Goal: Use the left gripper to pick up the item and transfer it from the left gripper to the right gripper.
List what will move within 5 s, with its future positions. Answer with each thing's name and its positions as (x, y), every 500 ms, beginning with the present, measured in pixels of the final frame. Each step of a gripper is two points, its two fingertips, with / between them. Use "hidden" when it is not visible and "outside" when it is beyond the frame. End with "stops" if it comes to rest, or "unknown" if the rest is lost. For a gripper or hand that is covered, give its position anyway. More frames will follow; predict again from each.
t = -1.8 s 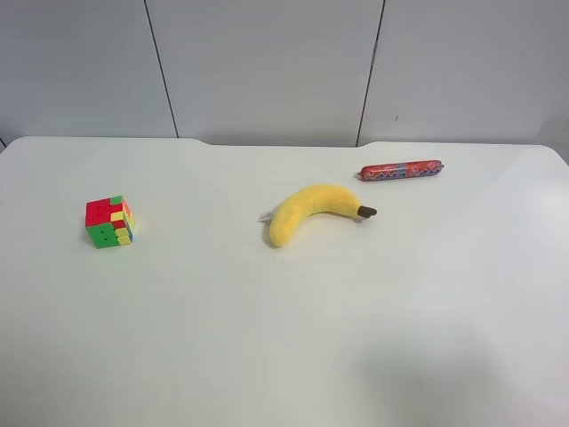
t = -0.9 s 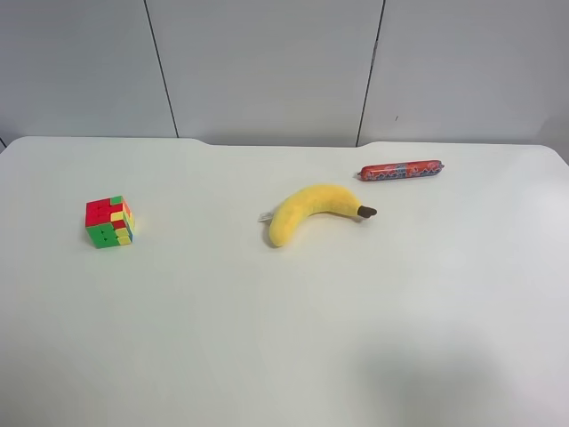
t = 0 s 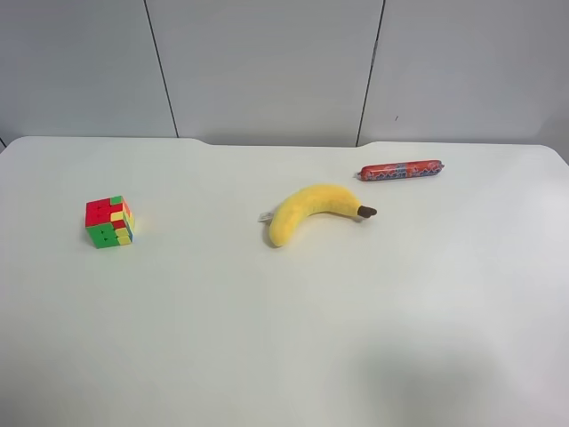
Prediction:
multicolored puzzle cube: (110, 222) (110, 222) (110, 222) (110, 222) (109, 222) (103, 218) (107, 200) (170, 192) (232, 184) (272, 179) (283, 179)
left gripper: outside outside (113, 197)/(36, 210) (138, 206)/(71, 222) (137, 217)/(80, 230) (126, 223)/(83, 231) (130, 207)/(88, 210) (186, 205)/(157, 192) (243, 204)/(225, 174) (281, 209)/(266, 167) (291, 214)/(275, 165)

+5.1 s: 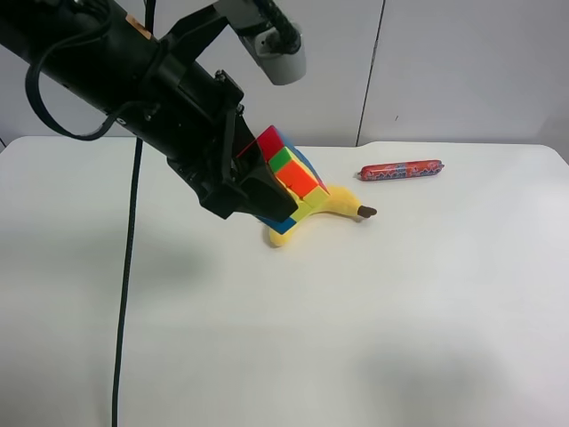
multicolored puzzle cube: (283, 180) (277, 191) (273, 197) (272, 196) (271, 196) (271, 196) (271, 196) (270, 198) stops
left gripper: (291, 214)/(276, 165) (283, 228)/(272, 174) (278, 235)/(269, 179) (276, 235)/(267, 179) (276, 235)/(267, 179) (276, 234)/(267, 179) (276, 234)/(267, 179) (276, 232)/(267, 177) (276, 235)/(267, 170) (276, 241)/(268, 161) (251, 222)/(238, 129)
right gripper: outside outside (443, 111)/(493, 198) (337, 93)/(376, 180) (287, 120)/(337, 197) (266, 140)/(324, 205) (242, 156)/(301, 212) (241, 170)/(286, 205) stops

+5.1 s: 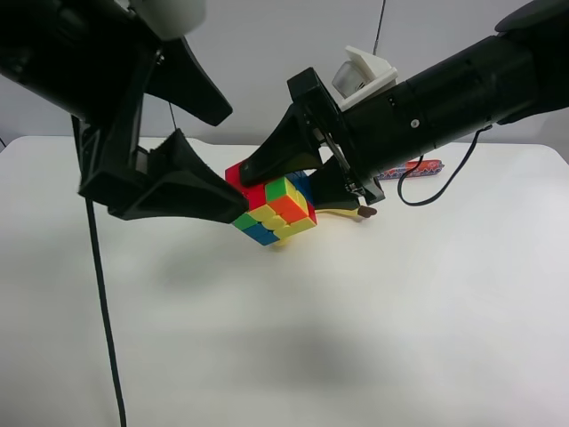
multicolored puzzle cube: (271, 201) (271, 201) (271, 201) (271, 201) (271, 202) (270, 210) (272, 216) (299, 221) (353, 224) (385, 233) (418, 242)
left gripper: (240, 213)/(225, 117) (155, 278)/(165, 168) (85, 266)/(92, 152) outside outside outside outside outside outside outside outside
right gripper: (242, 174)/(283, 202) (242, 174)/(283, 202) (242, 174)/(283, 202) (242, 175)/(283, 202) (242, 175)/(283, 203) (240, 184)/(283, 210) (242, 194)/(284, 215) (270, 207)/(312, 216) (327, 219)/(367, 214) (361, 229)/(401, 224) (396, 238)/(435, 234)

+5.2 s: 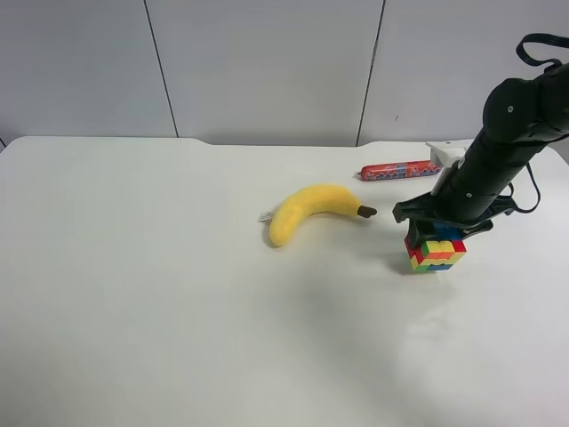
right gripper: (413, 243)/(452, 238) (398, 250)/(461, 244) (433, 230)/(511, 224) (474, 213)/(558, 206) outside outside outside outside outside outside outside

